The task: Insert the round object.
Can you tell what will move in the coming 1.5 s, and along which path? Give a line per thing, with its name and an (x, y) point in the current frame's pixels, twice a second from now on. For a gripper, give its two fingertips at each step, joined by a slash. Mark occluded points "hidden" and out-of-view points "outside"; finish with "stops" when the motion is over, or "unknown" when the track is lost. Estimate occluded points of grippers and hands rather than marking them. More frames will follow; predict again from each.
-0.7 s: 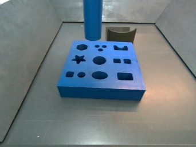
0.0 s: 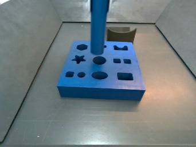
blue cylinder peg: (99, 24) (99, 34) (100, 38) (98, 41)
gripper: (90, 12)/(109, 12) (90, 24)/(110, 24) (91, 28)/(110, 28) (89, 31)/(108, 32)

